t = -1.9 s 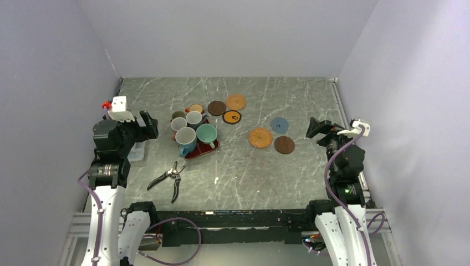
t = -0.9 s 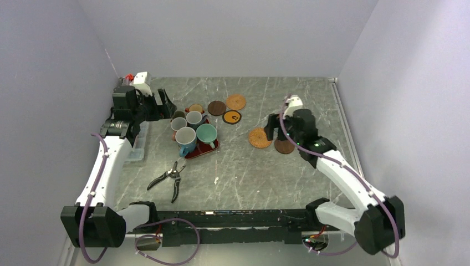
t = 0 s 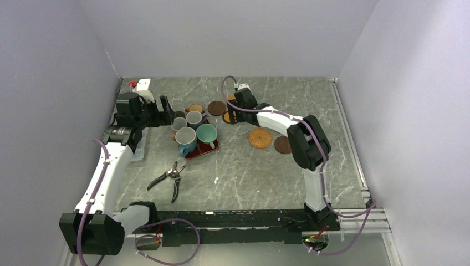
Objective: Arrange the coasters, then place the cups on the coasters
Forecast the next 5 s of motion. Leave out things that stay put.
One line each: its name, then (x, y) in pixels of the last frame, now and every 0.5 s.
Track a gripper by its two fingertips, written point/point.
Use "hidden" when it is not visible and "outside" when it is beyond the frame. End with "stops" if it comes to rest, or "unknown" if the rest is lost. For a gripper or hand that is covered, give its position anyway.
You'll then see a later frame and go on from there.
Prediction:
smaller orange woven coaster: (236, 102) (236, 102) (236, 102) (243, 103) (254, 104) stops
larger orange woven coaster: (260, 137) (260, 137) (260, 137) (260, 137) (260, 137) (260, 137) (260, 137) (260, 137) (260, 137) (259, 132) (258, 128)
robot's left gripper: (155, 114)/(175, 113) (158, 115)/(177, 115) (159, 116)/(179, 115) (159, 117)/(179, 116) (159, 116)/(179, 116) (158, 116)/(177, 116) (154, 116)/(174, 116) (140, 113)/(162, 110) stops
robot's right gripper: (232, 118)/(247, 115) (234, 103)/(249, 101) (239, 101)/(252, 99) (244, 103)/(257, 101) (259, 103)/(272, 103) (259, 103)/(273, 103) (258, 85)/(277, 84) (265, 126)/(284, 124) (254, 141)/(271, 140) (252, 141)/(267, 140) (251, 134)/(265, 132)

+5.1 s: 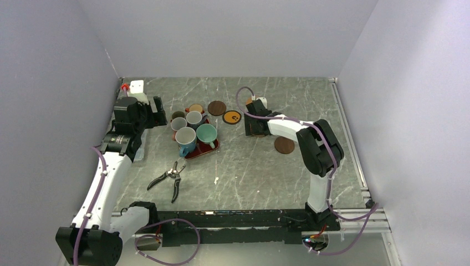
larger orange woven coaster: (258, 127) (256, 120) (256, 118) stops
dark brown wooden coaster: (284, 145) (284, 145) (284, 145) (284, 145) (284, 145) (284, 145) (284, 145) (279, 144) (268, 143) (259, 143) (259, 143)
robot's right gripper: (250, 132)/(265, 131) (249, 126)/(263, 124) (249, 122)/(263, 121) (243, 122)/(260, 119) (254, 117)/(273, 115) (283, 138)/(300, 141) (288, 143)/(296, 145) (284, 143)/(290, 144) (270, 142)/(275, 142) (261, 138)/(272, 138) (253, 143)/(270, 141)

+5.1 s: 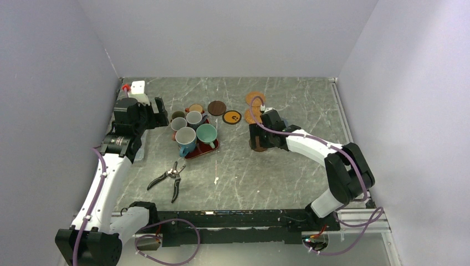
dark brown wooden coaster: (259, 143) (259, 142) (257, 140) (255, 135) stops
robot's right gripper: (252, 145)/(270, 143) (252, 151)/(270, 149) (250, 147)/(266, 145) (249, 142)/(265, 140) (249, 140)/(264, 139) (247, 143)/(266, 141) (235, 122)/(254, 119) (224, 115)/(241, 110) stops

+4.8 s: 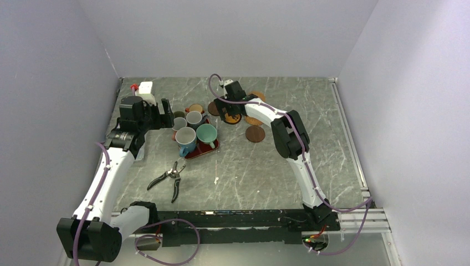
orange coaster with black rim: (232, 117) (233, 121) (234, 126) (233, 135) (235, 142) (240, 151) (248, 158) (256, 159) stops
robot's right gripper: (222, 117)/(238, 111) (225, 120)/(241, 114) (225, 125)/(241, 119) (223, 134)/(238, 127) (223, 142)/(240, 135) (228, 152)/(245, 145) (238, 156)/(256, 151) (244, 154)/(264, 150) (249, 164)/(269, 161) stops

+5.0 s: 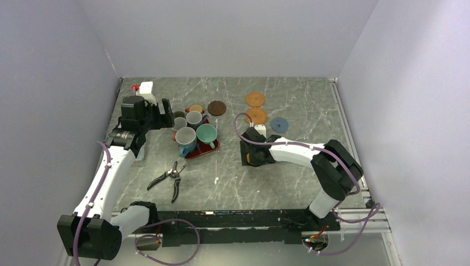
blue round coaster: (279, 125) (279, 125) (279, 125) (279, 125) (279, 125) (279, 125) (279, 125) (279, 125) (279, 125) (280, 129) (282, 136)
robot's right gripper: (247, 162)/(265, 161) (248, 159)/(266, 158) (250, 155)/(268, 155) (250, 154)/(268, 154) (252, 146)/(272, 144) (270, 113)/(290, 115) (273, 110)/(291, 113) (271, 115)/(289, 117) (271, 117)/(289, 119) (273, 124)/(291, 126) (275, 131)/(292, 134)

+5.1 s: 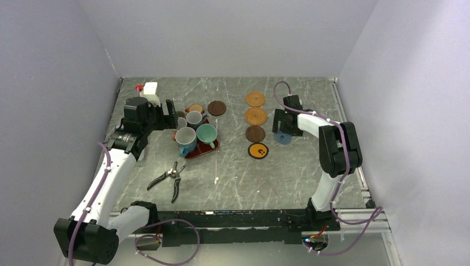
blue round coaster: (283, 137) (282, 137) (281, 137) (281, 137) (281, 139) (282, 147) (277, 155) (276, 163) (270, 173) (264, 176) (263, 177)
robot's right gripper: (276, 132)/(292, 135) (275, 141)/(292, 145) (273, 129)/(292, 131) (272, 129)/(290, 130) (274, 132)/(290, 134) (275, 141)/(291, 143) (270, 149)/(287, 152) (268, 158)/(284, 160) (263, 166)/(279, 168) (253, 169)/(271, 170) (253, 177)/(274, 178)

